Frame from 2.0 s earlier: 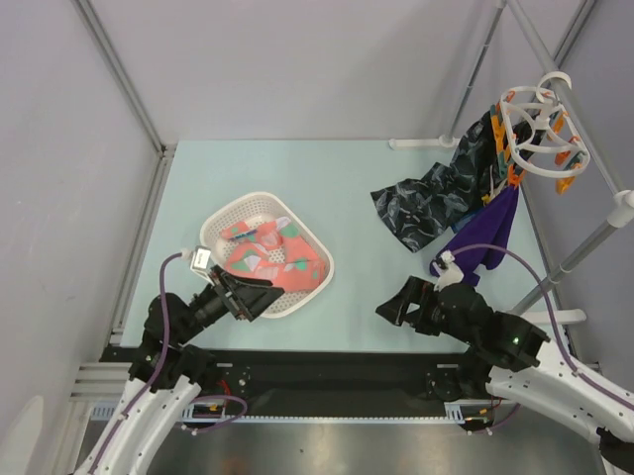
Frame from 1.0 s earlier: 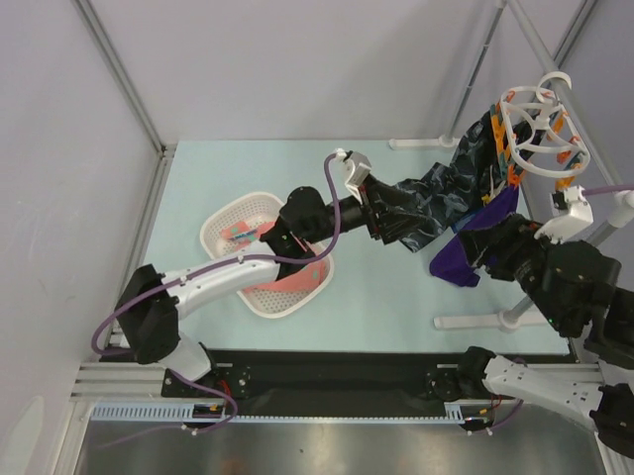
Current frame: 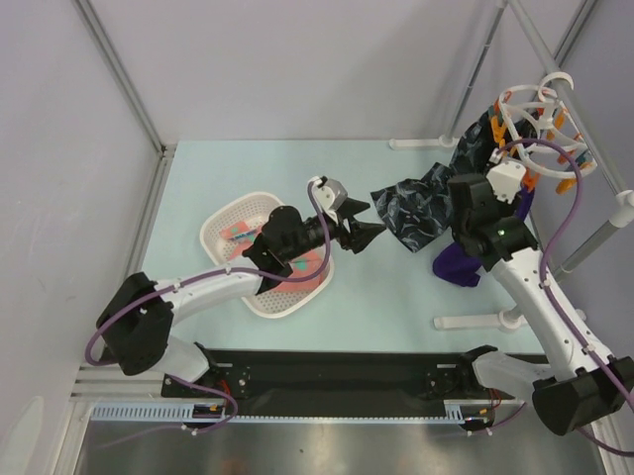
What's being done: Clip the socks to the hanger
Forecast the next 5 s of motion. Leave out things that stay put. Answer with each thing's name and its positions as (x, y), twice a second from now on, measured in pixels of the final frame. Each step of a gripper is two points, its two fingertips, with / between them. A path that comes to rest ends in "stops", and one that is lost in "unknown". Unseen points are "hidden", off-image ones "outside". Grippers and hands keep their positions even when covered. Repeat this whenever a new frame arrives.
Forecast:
robot's right gripper: (480, 211)/(500, 219) (516, 213)/(537, 224) (481, 216)/(506, 226) (443, 196)/(471, 202) (460, 164)/(488, 170) (483, 147)/(504, 156) (487, 152)/(505, 160) (494, 153)/(514, 163) (503, 147)/(525, 158) (504, 142)/(528, 154) (508, 141)/(530, 151)

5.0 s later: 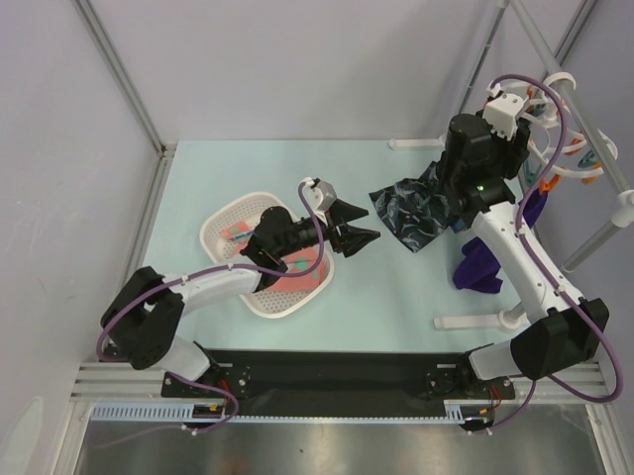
robot's right gripper: (508, 141)/(529, 152) (514, 141)/(531, 150) (520, 145)/(521, 145) (505, 149)/(520, 156) (490, 159)/(509, 168) (499, 156)/(521, 166) (509, 148)/(533, 158) stops

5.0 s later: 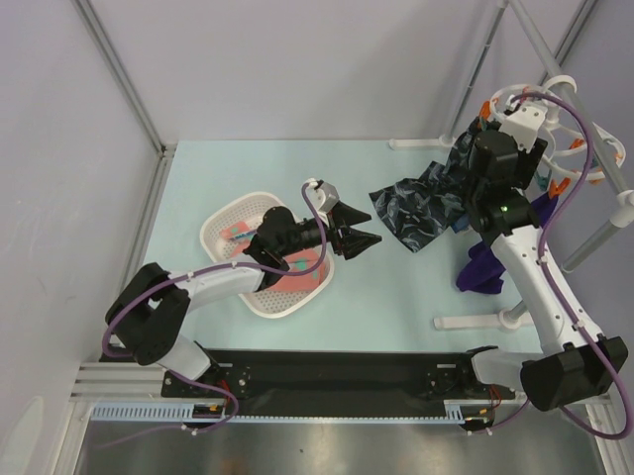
pink patterned sock: (277, 270) (277, 270) (277, 270) (277, 270) (277, 270) (277, 270) (277, 270) (278, 270) (280, 269) (293, 264) (346, 244)
white round clip hanger: (554, 133) (555, 133) (552, 129) (549, 128) (543, 126) (540, 124) stops
robot's left gripper: (371, 217)/(381, 236) (371, 217)/(381, 236) (371, 217)/(381, 237) (369, 217)/(379, 233) (288, 198)/(314, 199) (265, 236)/(285, 229) (296, 256)/(307, 254) (309, 276)/(320, 275) (317, 273)/(320, 272) (315, 261)/(315, 261) (359, 210)/(359, 210)
robot's right gripper: (510, 148)/(534, 158) (515, 146)/(536, 155) (518, 147)/(530, 152) (516, 150)/(526, 154) (506, 148)/(516, 151) (502, 147)/(511, 150) stops

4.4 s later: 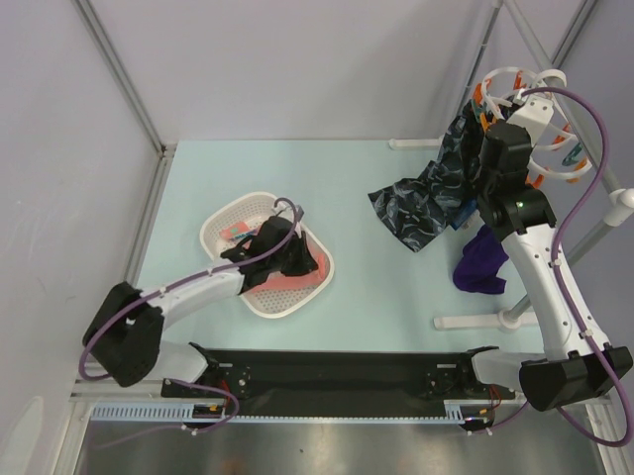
pink patterned sock: (281, 268) (335, 249) (388, 229) (438, 209) (442, 216) (444, 208) (445, 206) (445, 206) (445, 204) (445, 201) (446, 199)
robot's left gripper: (316, 266)/(316, 266) (340, 225)/(340, 225) (421, 196)/(421, 196) (461, 179)/(461, 179) (470, 182)/(470, 182) (477, 167)/(477, 167) (477, 167)/(477, 167) (476, 168)/(476, 168) (477, 165)/(477, 165) (478, 162)/(478, 162) (479, 159)/(479, 159)

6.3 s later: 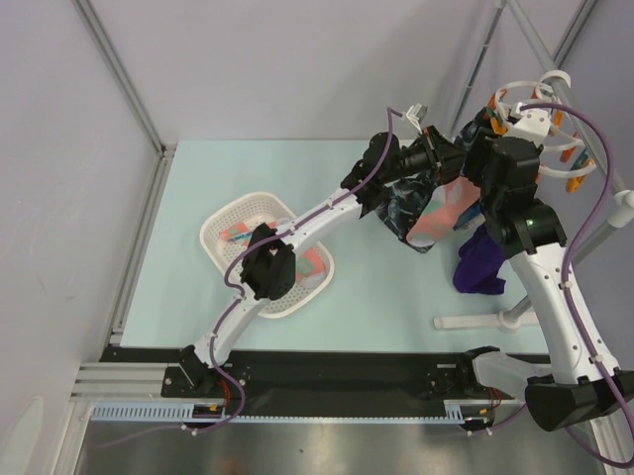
pink patterned sock: (451, 201) (466, 201) (479, 200) (479, 196) (480, 200) (486, 210) (492, 218) (488, 215) stops
robot's left gripper: (480, 161)/(481, 159) (460, 189)/(470, 180) (412, 184)/(422, 187) (381, 135)/(396, 147) (365, 157)/(378, 167) (364, 160)/(376, 170) (366, 167)/(376, 177) stops
robot's right gripper: (476, 154)/(504, 162) (476, 165)/(508, 173) (478, 183)/(492, 185) (423, 176)/(439, 176) (438, 184)/(454, 185) (494, 218)/(510, 223) (503, 219)/(521, 227) (448, 175)/(471, 179) (443, 137)/(476, 144) (478, 129)/(506, 137) (480, 124)/(503, 131)

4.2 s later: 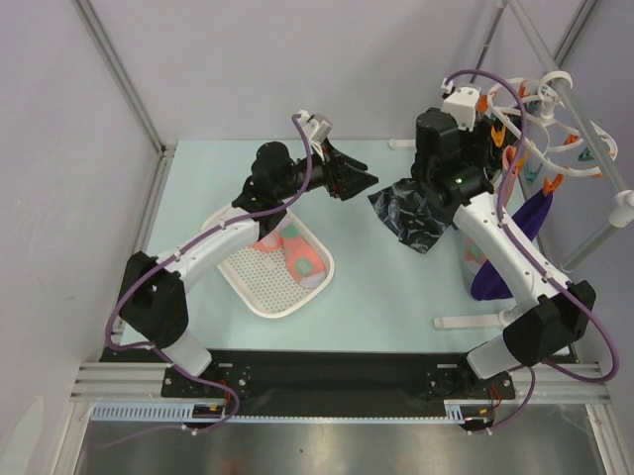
robot's right gripper: (454, 135)/(486, 142) (480, 125)/(506, 133) (482, 125)/(503, 131) (486, 125)/(506, 131) (488, 122)/(509, 127) (480, 132)/(501, 135) (486, 126)/(509, 129) (490, 122)/(511, 126) (499, 121)/(509, 123) (496, 124)/(505, 126) (491, 128)/(500, 131)

